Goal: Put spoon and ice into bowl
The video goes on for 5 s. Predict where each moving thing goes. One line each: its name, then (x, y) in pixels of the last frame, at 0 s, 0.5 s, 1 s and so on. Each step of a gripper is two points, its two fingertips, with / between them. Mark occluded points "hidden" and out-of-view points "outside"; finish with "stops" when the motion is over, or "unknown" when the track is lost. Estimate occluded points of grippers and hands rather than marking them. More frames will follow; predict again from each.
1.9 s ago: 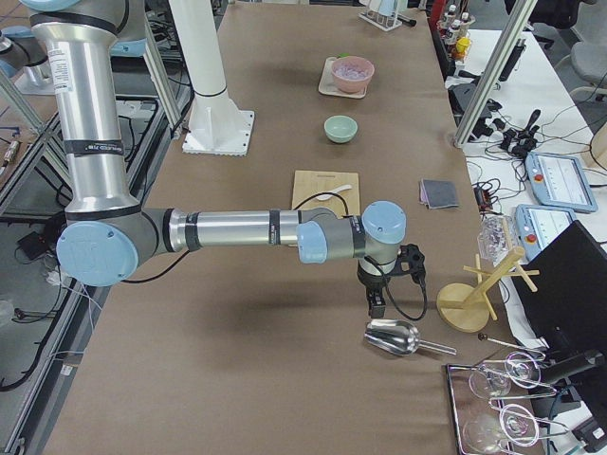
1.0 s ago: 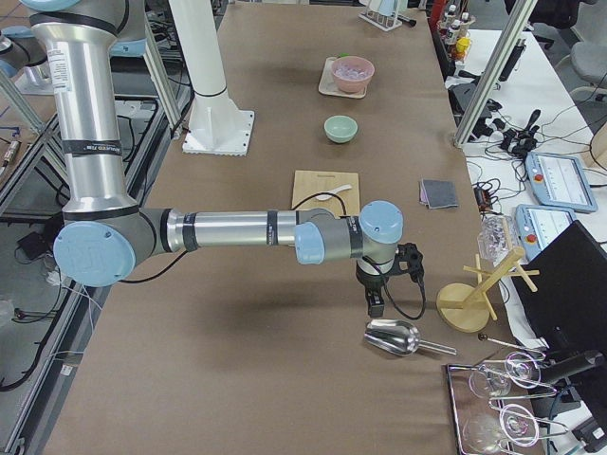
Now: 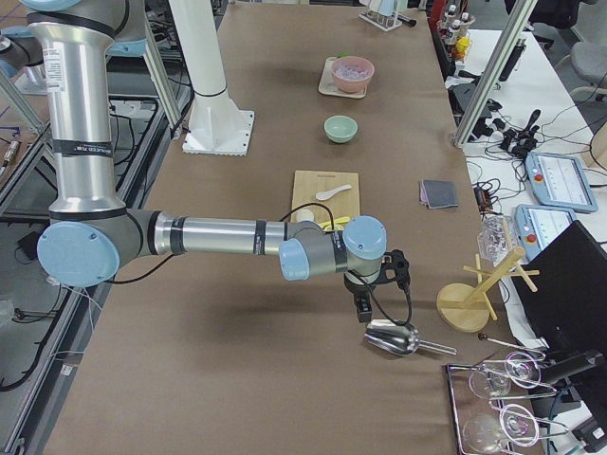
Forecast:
white spoon: (332, 192) (332, 192) hidden hidden hidden hidden (332, 192) (333, 187) (333, 181) (335, 173) (341, 152)
robot's left gripper: outside outside outside outside/(348, 5) (353, 20)/(353, 27) (353, 31)/(352, 38) (352, 33)/(351, 40) (352, 33)/(351, 40) (352, 33)/(351, 40) (353, 34)/(352, 41) (351, 43)/(350, 51)
robot's right gripper: (356, 282)/(362, 314) (348, 277)/(354, 309) (350, 261)/(356, 292) (350, 220)/(353, 248) (347, 190)/(351, 213) (336, 173)/(342, 190) (335, 182)/(340, 192) (337, 183)/(342, 193) (337, 188)/(339, 191) (344, 167)/(345, 170) (347, 133)/(346, 136)

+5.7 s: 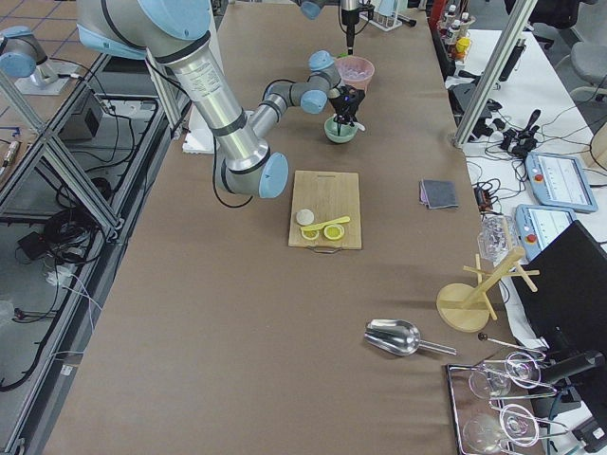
robot's left gripper: (350, 47)/(349, 55) (348, 52)/(346, 61) (347, 57)/(344, 66) (352, 59)/(347, 68) (356, 64)/(352, 73) (357, 67)/(353, 75) (357, 70)/(354, 77) (357, 72)/(354, 79) (356, 73)/(353, 79) (355, 73)/(353, 76) (356, 68)/(355, 70)
robot's right gripper: (355, 122)/(352, 126) (360, 116)/(350, 131) (361, 127)/(352, 144) (361, 137)/(355, 155) (356, 150)/(352, 169) stops

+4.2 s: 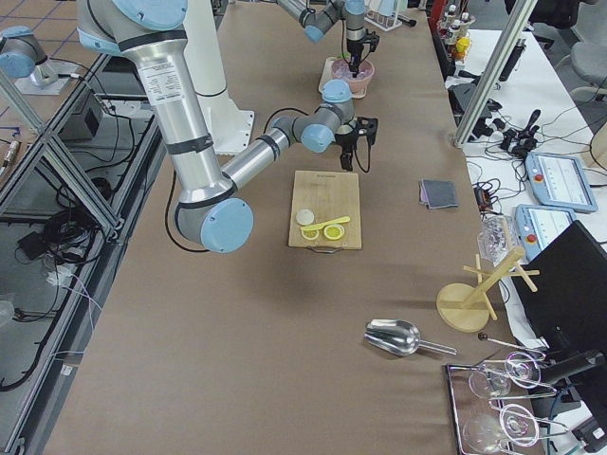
clear ice cube: (355, 75) (352, 80) (349, 86) (346, 92) (344, 99) (341, 107) (339, 125) (339, 132) stops
robot's left gripper: (355, 75)/(353, 78) (355, 72)/(353, 74) (357, 68)/(356, 71) (347, 91)/(347, 93) (341, 117)/(340, 120) (350, 90)/(345, 98) (360, 33)/(353, 44) (348, 7)/(341, 16) (337, 3)/(332, 13) stops
robot's right gripper: (354, 150)/(350, 170) (354, 148)/(350, 168) (358, 153)/(354, 174) (361, 173)/(359, 194) (361, 193)/(361, 216) (358, 209)/(359, 233) (364, 236)/(369, 263) (367, 266)/(376, 296) (367, 272)/(376, 303) stops

